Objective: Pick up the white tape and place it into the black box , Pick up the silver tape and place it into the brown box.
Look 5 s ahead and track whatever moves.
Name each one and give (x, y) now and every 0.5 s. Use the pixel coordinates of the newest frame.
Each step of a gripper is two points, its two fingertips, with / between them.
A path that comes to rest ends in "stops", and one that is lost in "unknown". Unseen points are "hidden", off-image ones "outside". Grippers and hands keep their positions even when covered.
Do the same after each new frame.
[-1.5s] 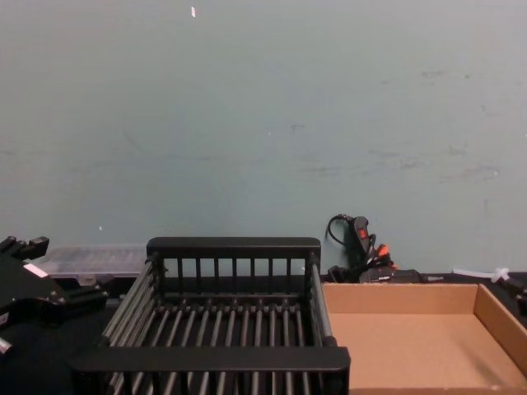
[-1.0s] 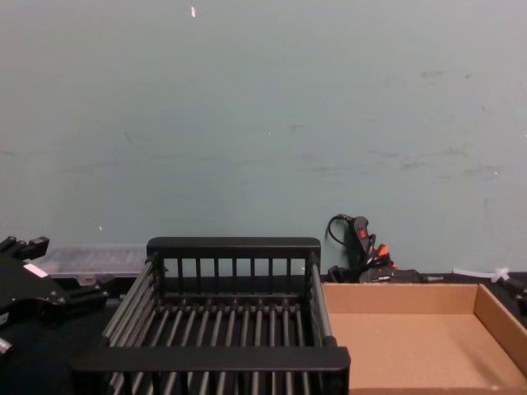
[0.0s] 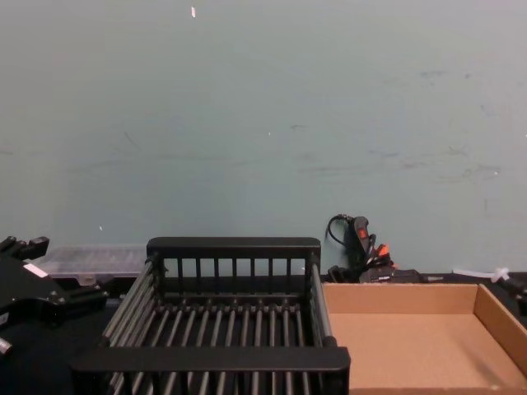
robot's right gripper: (511, 276)/outside (511, 276)/outside (510, 275)/outside (508, 269)/outside (505, 285)/outside (509, 347)/outside outside outside outside outside outside

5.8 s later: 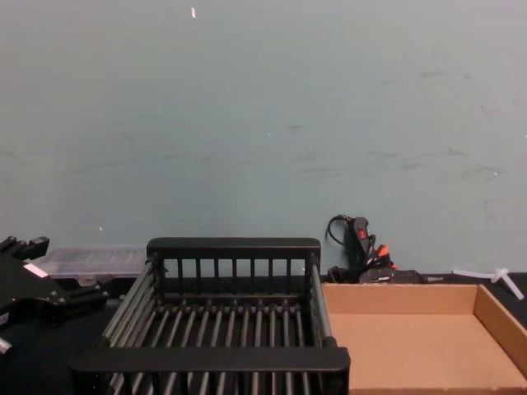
silver tape roll: hidden hidden (511, 387) (485, 351) (460, 315) (435, 280) (434, 298) (435, 323) (437, 346) stops
robot's right gripper: outside outside outside (499, 250)/(508, 248) (471, 222)/(480, 220) (449, 251)/(458, 249) (447, 279)/(456, 277) (446, 284)/(456, 281) (432, 285)/(465, 277) (420, 287)/(478, 274) (425, 269)/(483, 259)

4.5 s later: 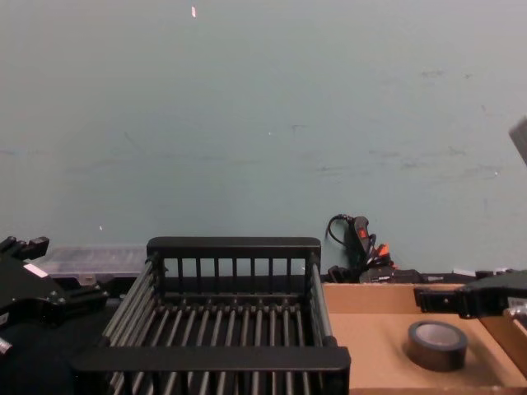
robot's right gripper: (420, 287)/(478, 274) (425, 269)/(483, 259) (431, 276)/(488, 261) (422, 385)/(480, 353) outside outside outside outside outside outside outside

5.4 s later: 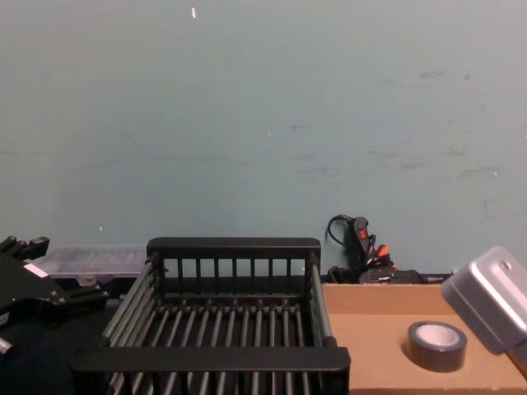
white tape roll: hidden hidden hidden (338, 393) (325, 336) (291, 261) (269, 258) (252, 274) (238, 299) (240, 348) (240, 350)
robot's right gripper: outside outside outside outside (353, 291)/(359, 288) (323, 226)/(329, 224) (286, 200)/(293, 199) (269, 234)/(275, 233) (267, 259)/(274, 258) (261, 258)/(278, 254) (245, 262)/(290, 250)

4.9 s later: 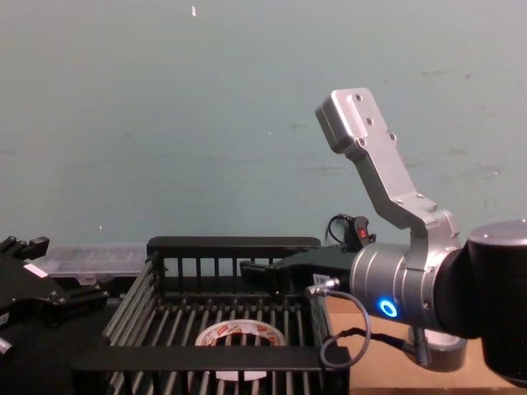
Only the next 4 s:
robot's right gripper: (248, 261)/(287, 251) (239, 263)/(296, 248) (258, 223)/(316, 212) (358, 191)/(418, 183) (427, 244)/(489, 230) (432, 286)/(494, 270) stops

